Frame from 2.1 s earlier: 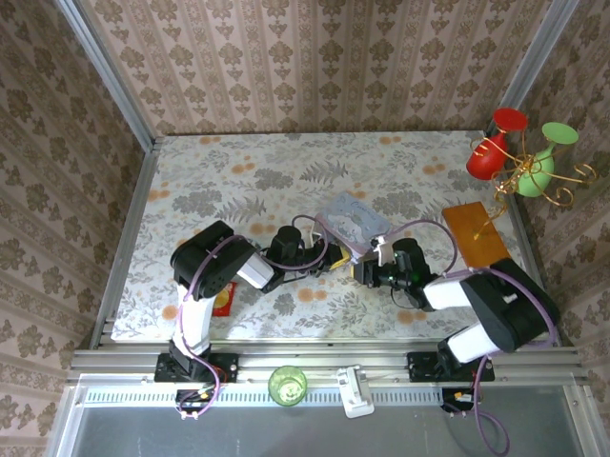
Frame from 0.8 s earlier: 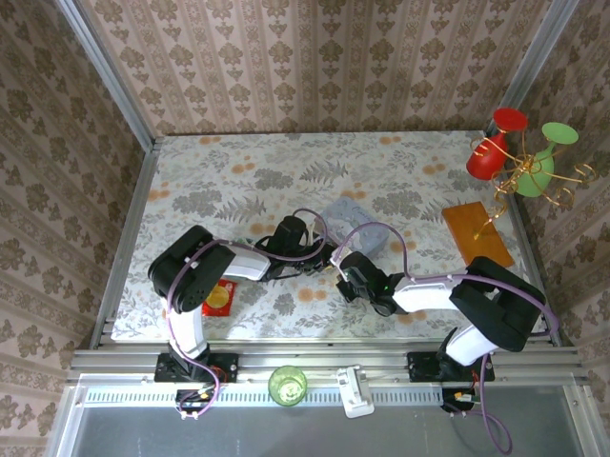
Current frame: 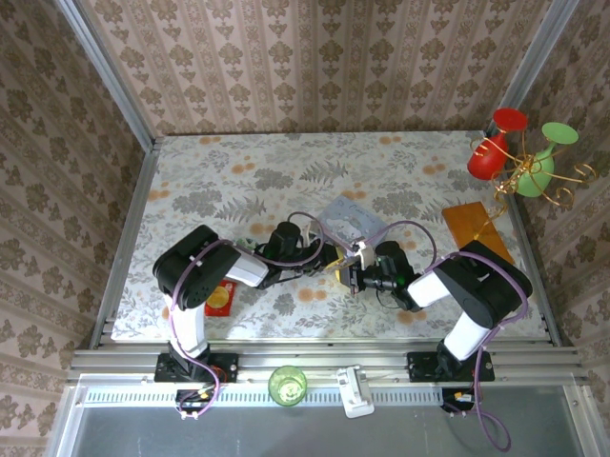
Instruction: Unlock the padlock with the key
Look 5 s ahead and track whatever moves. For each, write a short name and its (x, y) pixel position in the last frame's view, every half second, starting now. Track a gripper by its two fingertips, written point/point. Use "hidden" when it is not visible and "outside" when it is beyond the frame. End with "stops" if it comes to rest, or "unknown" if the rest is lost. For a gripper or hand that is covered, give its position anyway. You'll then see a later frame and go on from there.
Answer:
small brass padlock with key: (342, 262) (341, 259) (341, 258) (343, 257) (350, 261) (361, 260) (364, 259) (361, 259) stops
robot's left gripper: (341, 258)/(342, 257) (333, 255)/(339, 250) (330, 260)/(341, 256) (323, 253)/(333, 248) (334, 261)/(345, 258) (352, 253)/(359, 249) (355, 252)/(362, 248) (354, 250)/(361, 246) (355, 253)/(356, 252) stops
robot's right gripper: (337, 270)/(337, 270) (339, 270)/(339, 270) (339, 270)/(339, 270) (350, 265)/(359, 263) (353, 261)/(360, 260) (368, 262)/(372, 262) (365, 259)/(365, 260) (362, 259)/(363, 259) (359, 267)/(363, 267) (366, 263)/(375, 264) (367, 258)/(369, 258)

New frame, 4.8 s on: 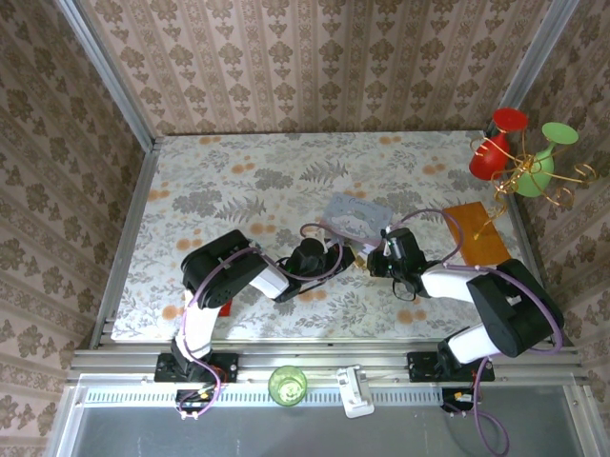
small brass padlock with key: (360, 262) (359, 260) (358, 258) (356, 258) (352, 259) hidden hidden (348, 261) (347, 260) (345, 260) hidden
robot's left gripper: (355, 255)/(355, 254) (352, 256)/(355, 254) (354, 255)/(359, 252) (356, 254)/(358, 253) (350, 255)/(351, 254) (349, 254)/(351, 253) (349, 255)/(351, 254) (348, 254)/(349, 253) (346, 252)/(348, 250) (345, 256)/(346, 255) (343, 256)/(344, 255)
robot's right gripper: (369, 260)/(372, 260) (360, 253)/(362, 254) (360, 253)/(361, 253) (361, 262)/(364, 262) (355, 265)/(363, 263) (350, 270)/(359, 267) (352, 271)/(355, 269) (351, 270)/(351, 270) (347, 268)/(347, 267) (358, 258)/(368, 257) (344, 274)/(352, 269)

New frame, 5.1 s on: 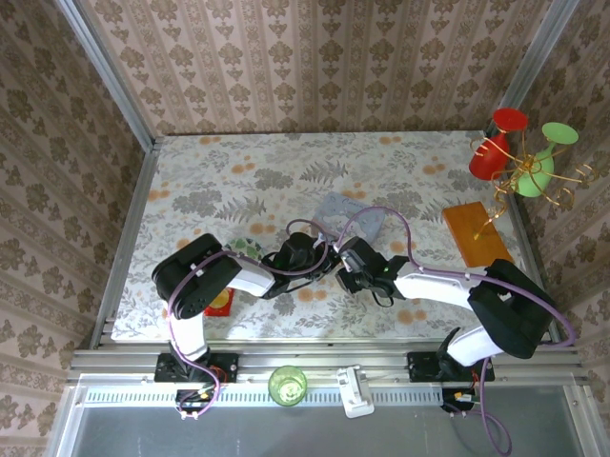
light blue tin box: (348, 223) (348, 223) (347, 221) (347, 221) (344, 221) (341, 221) (340, 221) (339, 220) stops
robot's left gripper: (343, 256)/(344, 255) (343, 256)/(344, 255) (343, 259)/(344, 258) (343, 258)/(345, 257) (338, 257)/(340, 255) (328, 263)/(329, 262) (319, 265)/(325, 262) (329, 254)/(338, 253) (324, 264)/(339, 267) (329, 264)/(345, 268) (332, 259)/(342, 263)
robot's right gripper: (342, 275)/(351, 270) (345, 267)/(346, 266) (343, 271)/(344, 271) (343, 270)/(343, 270) (340, 268)/(340, 268) (346, 271)/(346, 271) (345, 269)/(346, 269) (353, 267)/(361, 269) (363, 241)/(372, 242) (364, 238)/(373, 239) (368, 233)/(377, 235)

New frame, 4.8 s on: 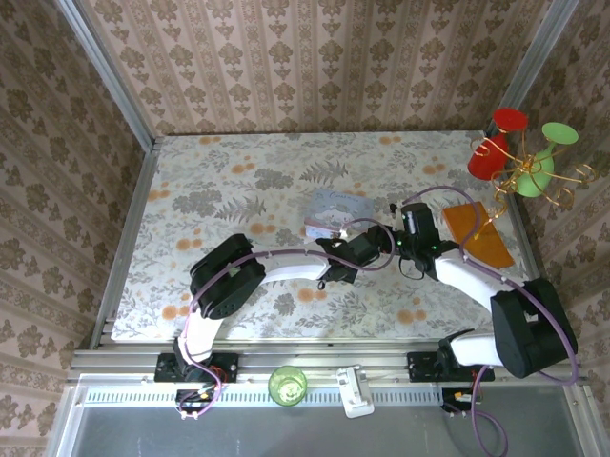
light blue tin box: (338, 215) (336, 215) (333, 215) (331, 215) (330, 211) (333, 208) (335, 207) (335, 207) (329, 208) (324, 205) (315, 210)
robot's left gripper: (332, 260)/(345, 265) (332, 259)/(341, 262) (333, 255)/(339, 261) (334, 248)/(339, 255) (334, 243)/(339, 251) (333, 239)/(339, 252) (333, 234)/(342, 250) (332, 232)/(340, 250) (330, 234)/(337, 245) (320, 221)/(341, 248) (320, 236)/(334, 245)
robot's right gripper: (369, 234)/(378, 236) (366, 221)/(375, 223) (365, 212)/(373, 214) (359, 211)/(364, 213) (359, 210)/(364, 211) (360, 211)/(365, 213) (361, 211)/(365, 213) (360, 212)/(365, 215) (358, 211)/(363, 213) (356, 213)/(360, 215) (351, 225)/(356, 227)

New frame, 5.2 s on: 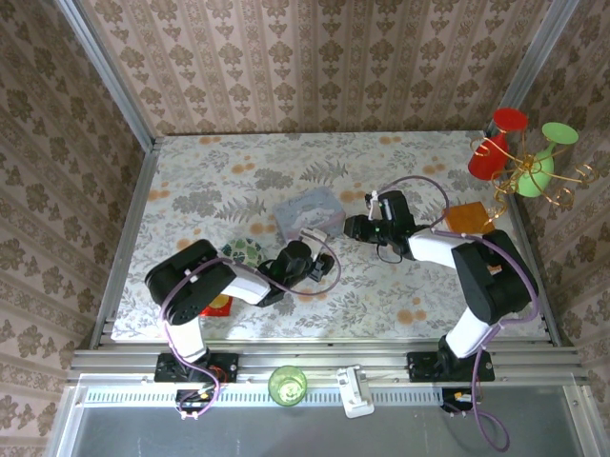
robot's left gripper: (318, 244)/(331, 252) (315, 257)/(323, 258) (290, 253)/(306, 252) (300, 270)/(317, 275) (305, 264)/(312, 265) (299, 255)/(313, 260) (287, 259)/(304, 260) (291, 264)/(308, 263) (294, 259)/(303, 259) (310, 247)/(320, 248) (317, 239)/(338, 244)
robot's right gripper: (345, 226)/(351, 227) (328, 214)/(338, 213) (321, 210)/(331, 207) (320, 210)/(330, 207) (320, 209)/(328, 206) (321, 208)/(328, 206) (320, 209)/(327, 207) (320, 209)/(327, 207) (320, 210)/(327, 208) (324, 207)/(330, 206) (328, 204)/(335, 203)

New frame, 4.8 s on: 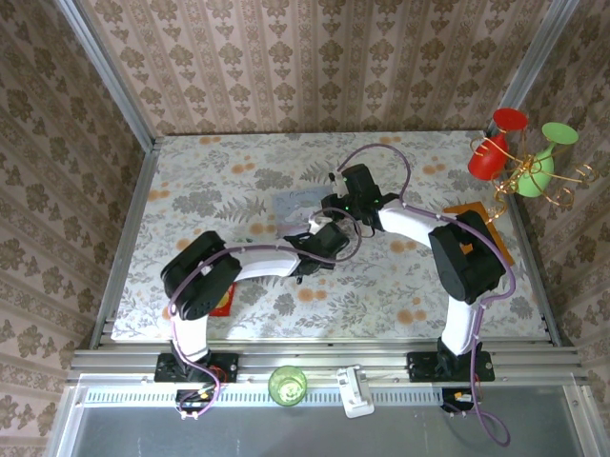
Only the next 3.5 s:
robot's left gripper: (312, 248)/(328, 251) (323, 236)/(339, 242) (326, 238)/(345, 248) (332, 246)/(345, 254) (323, 252)/(345, 261) (221, 200)/(257, 205) (179, 216)/(213, 217) (184, 219)/(216, 219)
robot's right gripper: (325, 206)/(332, 205) (333, 206)/(341, 205) (358, 211)/(367, 211) (363, 226)/(372, 225) (366, 223)/(377, 222) (404, 210)/(427, 209) (412, 215)/(434, 214) (405, 212)/(437, 211)

